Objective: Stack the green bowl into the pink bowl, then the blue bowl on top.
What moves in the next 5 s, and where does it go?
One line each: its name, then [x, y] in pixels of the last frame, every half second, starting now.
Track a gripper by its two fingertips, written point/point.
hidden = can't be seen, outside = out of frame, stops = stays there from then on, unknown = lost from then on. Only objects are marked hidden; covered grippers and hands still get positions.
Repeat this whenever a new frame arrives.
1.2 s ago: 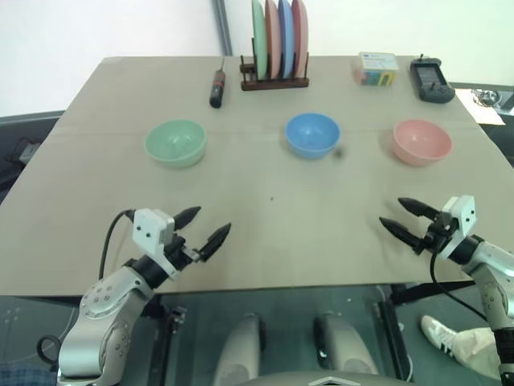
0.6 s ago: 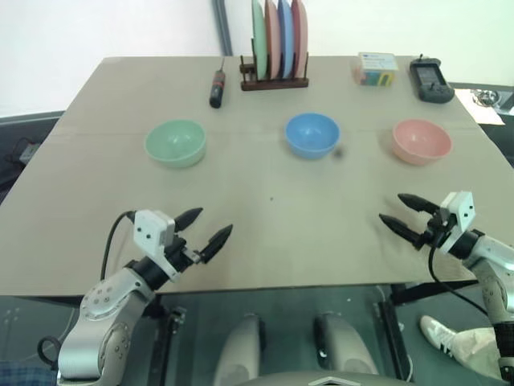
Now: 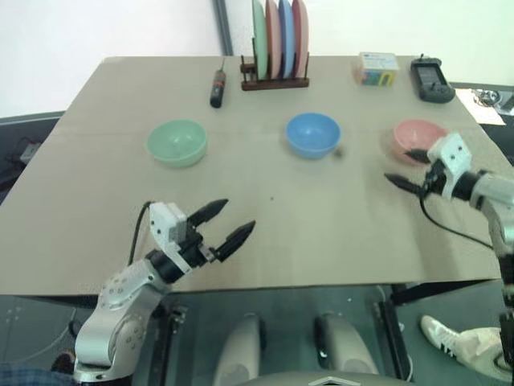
pink bowl: [422, 142] [422, 142] [396, 133] [324, 152] [293, 198] [289, 208] [291, 208] stops
green bowl: [175, 144] [175, 144] [175, 144] [178, 142] [181, 141] [181, 141] [181, 141] [181, 141] [180, 134] [267, 140] [292, 175]
left gripper: [228, 199]/[255, 221] [253, 190]/[276, 218] [259, 192]/[281, 222] [254, 196]/[277, 227] [250, 193]/[273, 222] [217, 170]/[244, 196] [187, 149]/[210, 165] [186, 149]/[206, 164] [198, 146]/[208, 154] [272, 166]/[278, 174] [296, 166]/[300, 191]
right gripper: [404, 153]/[384, 175] [406, 140]/[392, 156] [379, 143]/[374, 151] [321, 175]/[317, 185] [291, 197]/[297, 228] [303, 154]/[302, 198] [351, 119]/[336, 159] [380, 110]/[359, 149] [387, 107]/[363, 147] [380, 110]/[358, 150] [377, 117]/[355, 155]

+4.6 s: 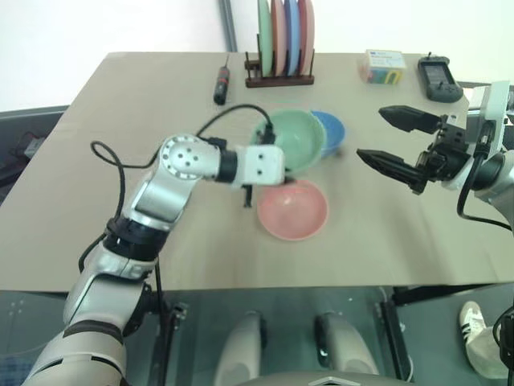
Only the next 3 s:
green bowl: [289, 142] [292, 183] [290, 208] stops
blue bowl: [318, 134] [318, 134] [312, 134] [312, 134] [314, 131] [306, 134] [295, 158]
left gripper: [290, 170]/[296, 179] [297, 165]/[301, 193] [273, 149]/[284, 185] [203, 181]/[228, 200] [181, 190]/[211, 205] [190, 190]/[218, 209] [206, 189]/[231, 212]
right gripper: [378, 111]/[357, 150] [377, 118]/[355, 156] [361, 122]/[345, 161] [321, 128]/[314, 164] [308, 142]/[304, 158] [304, 155]/[300, 164] [303, 183]/[301, 195]

